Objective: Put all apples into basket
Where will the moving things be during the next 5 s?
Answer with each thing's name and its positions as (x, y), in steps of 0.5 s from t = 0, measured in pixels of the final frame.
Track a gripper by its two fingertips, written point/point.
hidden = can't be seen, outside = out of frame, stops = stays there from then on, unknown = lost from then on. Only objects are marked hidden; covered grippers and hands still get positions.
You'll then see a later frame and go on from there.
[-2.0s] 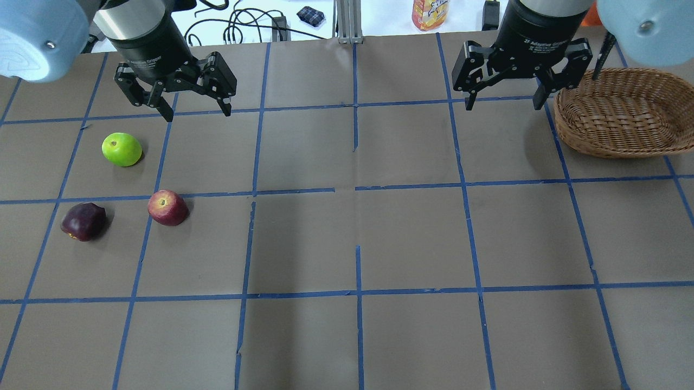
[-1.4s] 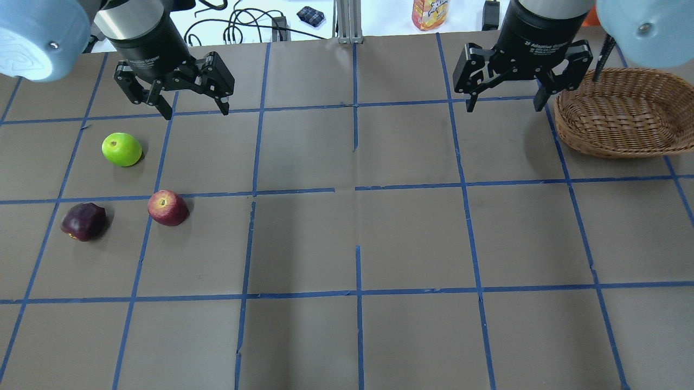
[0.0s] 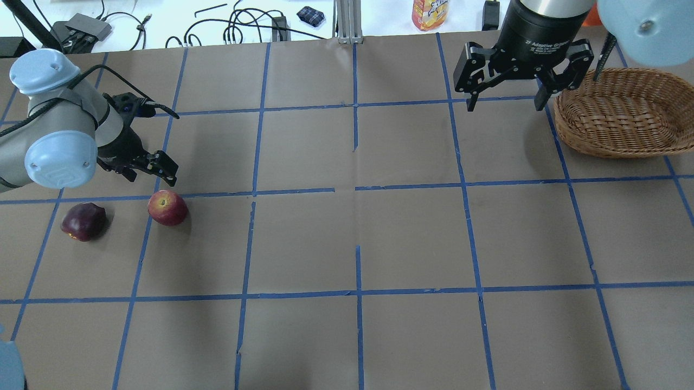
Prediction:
red apple: (168, 207) (170, 209) (176, 202) (207, 194) (265, 191) (323, 188) (360, 186) stops
robot's left gripper: (137, 179)/(173, 183) (150, 203)/(185, 205) (156, 209)/(190, 211) (199, 177)/(228, 180) (303, 164)/(333, 163) (338, 185)/(369, 184) (335, 175)/(373, 173) (249, 146)/(288, 147) (132, 149)/(172, 161) (67, 201)/(100, 212) (58, 216)/(89, 227)
robot's right gripper: (472, 107)/(534, 107) (472, 107)/(534, 107) (471, 107)/(533, 107) (470, 110)/(532, 110) (470, 111)/(532, 110) (471, 111)/(533, 111) (470, 111)/(531, 111) (445, 121)/(501, 125) (370, 153)/(415, 157) (346, 170)/(386, 172) (347, 183)/(385, 185)

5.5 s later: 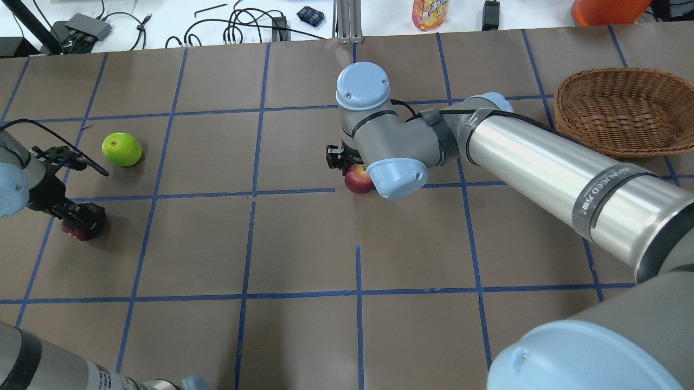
red apple: (360, 178) (396, 129) (486, 93) (589, 95) (613, 99) (606, 102) (590, 109) stops
dark purple apple: (85, 221) (115, 175) (243, 153) (330, 171) (358, 186) (362, 188) (362, 188) (362, 188) (363, 189) (367, 191) (368, 187)
green apple: (121, 148) (121, 148) (121, 148) (121, 148) (121, 148) hidden (121, 148) (121, 149) (121, 152) (118, 151) (134, 143)
robot's left gripper: (70, 221)/(97, 230) (93, 180)/(119, 188) (229, 154)/(258, 158) (319, 172)/(350, 171) (346, 192)/(380, 188) (307, 157)/(346, 153) (154, 128)/(193, 137) (106, 132)/(138, 143) (107, 146)/(137, 156) (104, 145)/(134, 156) (120, 136)/(147, 146)
robot's right gripper: (348, 173)/(378, 174) (376, 125)/(409, 128) (469, 88)/(504, 91) (576, 89)/(611, 91) (606, 96)/(639, 99) (597, 91)/(632, 94) (546, 83)/(589, 85) (414, 117)/(456, 115) (353, 162)/(393, 160) (349, 191)/(387, 189) (348, 197)/(383, 194)

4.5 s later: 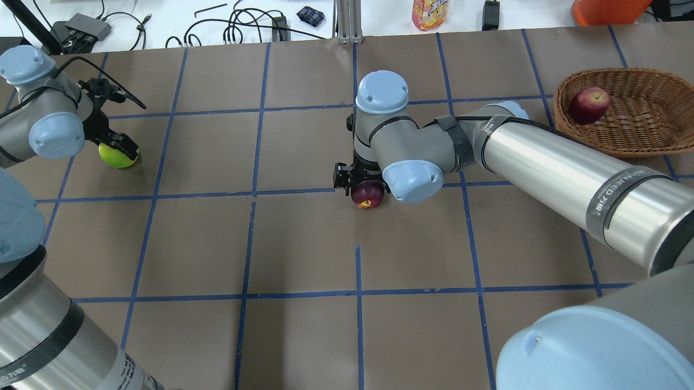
dark purple apple: (368, 191) (369, 186) (395, 150) (526, 105) (613, 94) (645, 89) (619, 92) (619, 92) hidden (619, 92) (619, 92)
green apple: (118, 151) (136, 142) (211, 139) (327, 155) (367, 176) stops
robot's left gripper: (105, 145)/(134, 156) (121, 135)/(148, 146) (203, 137)/(233, 142) (312, 154)/(345, 152) (350, 175)/(385, 173) (345, 159)/(383, 156) (276, 119)/(315, 114) (210, 113)/(253, 115) (169, 108)/(218, 109) (159, 106)/(210, 108) (160, 106)/(212, 108)
robot's right gripper: (349, 192)/(387, 189) (348, 197)/(383, 194) (383, 151)/(414, 151) (505, 104)/(537, 105) (598, 100)/(628, 93) (634, 98)/(669, 86) (600, 114)/(632, 104) (460, 114)/(497, 112) (356, 121)/(397, 121) (352, 145)/(390, 138) (349, 171)/(385, 162)

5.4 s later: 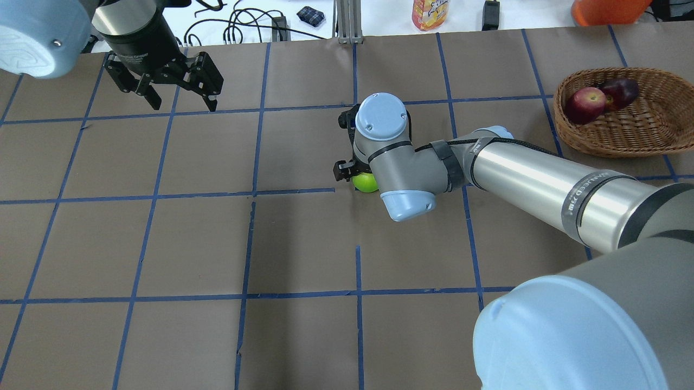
green apple: (368, 175) (376, 162) (439, 129) (539, 92) (630, 76) (682, 89) (637, 114) (612, 129) stops
robot's left gripper: (162, 106)/(213, 108) (161, 106)/(212, 108) (159, 107)/(211, 109) (157, 111)/(209, 112) (136, 113)/(193, 114) (145, 145)/(201, 145) (176, 165)/(227, 162) (174, 189)/(226, 180) (159, 157)/(212, 148) (121, 128)/(182, 123) (134, 104)/(194, 95)
robot's right gripper: (349, 177)/(384, 167) (352, 165)/(382, 157) (412, 126)/(445, 121) (518, 86)/(551, 78) (621, 71)/(655, 58) (667, 84)/outside (668, 79)/outside (664, 55)/outside (597, 50)/(649, 50) (539, 71)/(594, 79) (509, 100)/(565, 108)

